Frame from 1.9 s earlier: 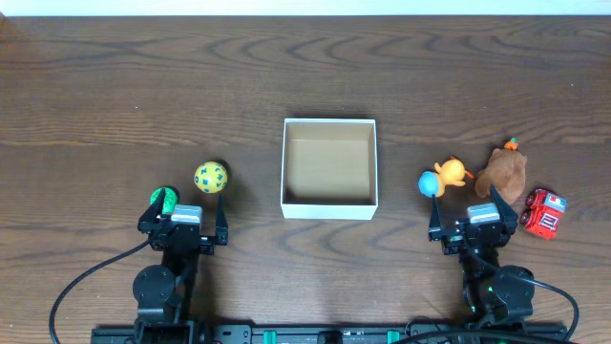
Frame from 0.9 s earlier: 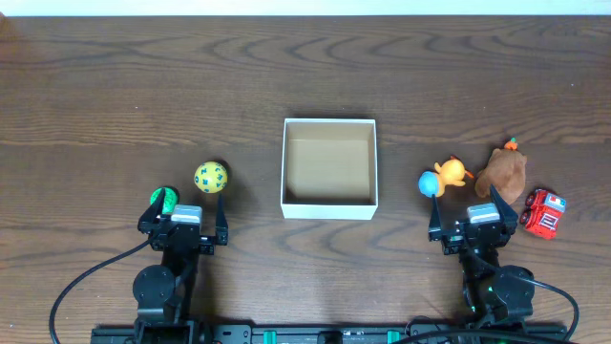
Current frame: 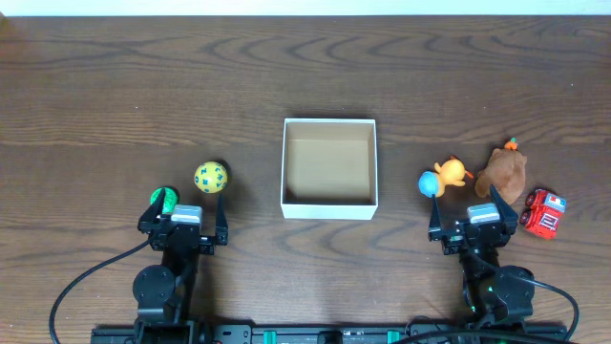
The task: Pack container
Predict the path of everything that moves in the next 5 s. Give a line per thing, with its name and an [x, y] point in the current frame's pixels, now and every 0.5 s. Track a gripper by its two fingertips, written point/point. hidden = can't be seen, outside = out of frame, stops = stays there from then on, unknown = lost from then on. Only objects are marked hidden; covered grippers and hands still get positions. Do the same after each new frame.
red toy truck: [543, 213] [543, 213] [543, 213] [543, 213] [543, 213] [543, 213] [543, 214] [545, 207] [532, 149] [421, 122] [351, 151]
robot's left gripper: [166, 190]/[218, 196] [166, 192]/[217, 194] [153, 168]/[206, 165] [159, 167]/[209, 162] stops
robot's right gripper: [434, 196]/[488, 187] [438, 190]/[490, 186] [488, 164]/[548, 177] [559, 180]/outside [545, 197]/[591, 227] [539, 194]/[574, 216] [543, 198]/[563, 211] [541, 198]/[560, 210] [540, 117]/[565, 124] [379, 104]/[402, 102] [338, 144]/[357, 142]

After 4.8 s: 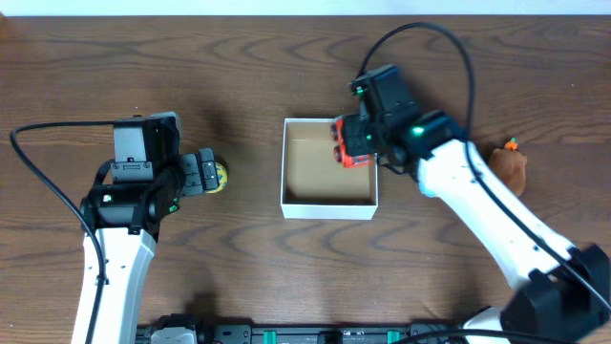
red toy truck: [351, 141] [349, 166] [345, 156] [345, 156] [345, 156] [345, 156] [345, 156] [345, 156] [347, 155] [347, 152] [347, 150]
brown plush capybara: [502, 174] [502, 174] [502, 174] [502, 174] [500, 175] [499, 174] [477, 91] [345, 109] [317, 150] [312, 156] [312, 156]
robot's right gripper: [342, 133]/[362, 131] [341, 153]/[360, 153] [324, 134]/[368, 131] [476, 103]/[527, 123] [500, 173]/[534, 189] [506, 172]/[506, 172] [481, 97]/[482, 97] [339, 127]/[339, 127] [320, 151]/[321, 151] [305, 155]/[330, 153] [375, 71]/[426, 79]

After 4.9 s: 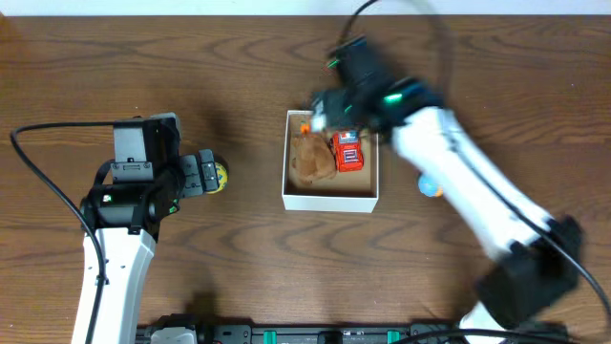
red toy truck: [347, 150] [347, 150] [347, 150] [347, 150] [347, 150] hidden hidden hidden [347, 165] stops
orange toy duck with blue cap: [444, 178] [444, 178] [444, 178] [441, 174] [378, 119] [364, 152] [349, 185] [342, 195] [336, 199] stops
robot's left gripper: [159, 170]/[209, 164] [159, 172]/[210, 166] [159, 173]/[210, 166] [159, 173]/[210, 166] [159, 173]/[210, 166] [159, 173]/[210, 166] [160, 174]/[210, 167] [160, 174]/[210, 167] [160, 173]/[210, 167] [161, 153]/[211, 144] [187, 181]/[230, 175]
robot's right gripper: [328, 97]/[376, 97] [460, 118]/[507, 138] [432, 166]/[458, 177] [446, 165]/[446, 165] [380, 116]/[380, 116] [341, 171]/[341, 171] [341, 177]/[353, 166] [347, 163]/[370, 147] [424, 101]/[470, 113] [434, 141]/[474, 160] [432, 145]/[473, 164]

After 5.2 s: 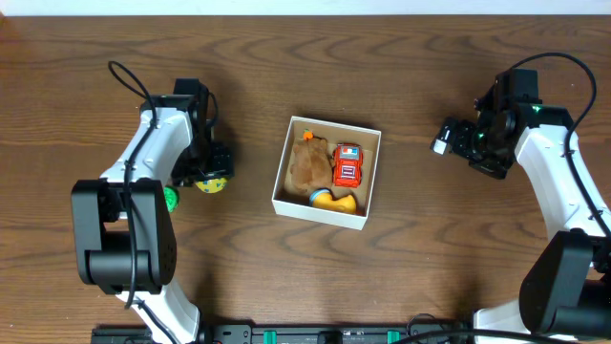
orange toy duck with blue cap: [333, 201] [333, 201] [333, 201] [333, 201] [333, 201] [333, 201] [333, 201] [333, 201] [333, 201] [332, 201] [347, 199]
yellow ball with blue letters: [211, 177] hidden hidden hidden [306, 192] [306, 192] [306, 192] [306, 192] [306, 192] [305, 193] [320, 199]
robot's left gripper: [194, 183]/[225, 178] [200, 174]/[218, 171] [275, 133]/[293, 138] [289, 176]/[322, 191] [251, 147]/[298, 161] [220, 139]/[232, 138] [260, 170]/[270, 170] [273, 179]/[283, 180] [267, 172]/[277, 173] [260, 176]/[270, 177] [274, 188]/[284, 188]
robot's right gripper: [432, 145]/[473, 164] [432, 145]/[473, 164] [432, 145]/[472, 163] [432, 145]/[473, 164] [438, 151]/[468, 163] [417, 165]/[417, 165] [382, 145]/[385, 145] [381, 144]/[385, 144] [380, 150]/[384, 150] [377, 145]/[382, 144] [373, 134]/[379, 133]

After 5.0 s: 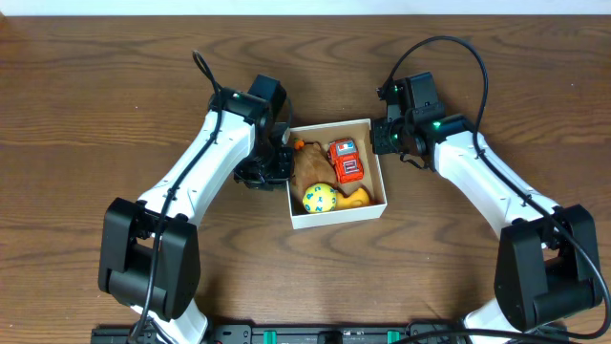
orange toy duck with blue cap: [347, 199] [347, 199] [336, 203] stops
yellow ball with blue letters: [320, 199] [320, 199] [308, 201] [305, 202] [305, 202] [309, 201] [303, 202] stops
robot's left gripper: [274, 188]/[284, 188] [249, 157]/[259, 157] [251, 151]/[261, 151] [285, 175]/[286, 175] [302, 199]/[303, 199] [298, 211]/[299, 211] [276, 157]/[277, 157] [97, 161]/[144, 139] [145, 203]/[182, 182] [159, 213]/[192, 194] [166, 209]/[185, 198]
robot's right gripper: [373, 134]/[379, 133] [387, 154]/[393, 154] [370, 184]/[376, 184] [405, 157]/[414, 158] [414, 159]/[423, 161] stops

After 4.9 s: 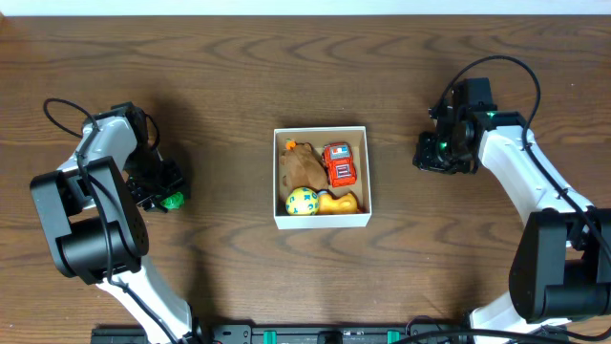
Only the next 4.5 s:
green round toy: [171, 197] hidden hidden hidden [321, 149] stops
robot's left gripper: [166, 209]/[185, 198] [163, 199]/[182, 189] [260, 120]/[284, 122] [298, 136]/[328, 144] [233, 117]/[282, 119] [141, 110]/[191, 96] [128, 148]/[188, 142] [153, 216]/[206, 209] stops
robot's right gripper: [414, 161]/[424, 163] [414, 161]/[424, 163] [414, 161]/[424, 163] [414, 162]/[424, 163] [421, 152]/[433, 154] [424, 100]/[471, 100] [456, 109]/[515, 113] [446, 202]/[496, 214] [446, 202]/[496, 214] [454, 196]/[506, 207]

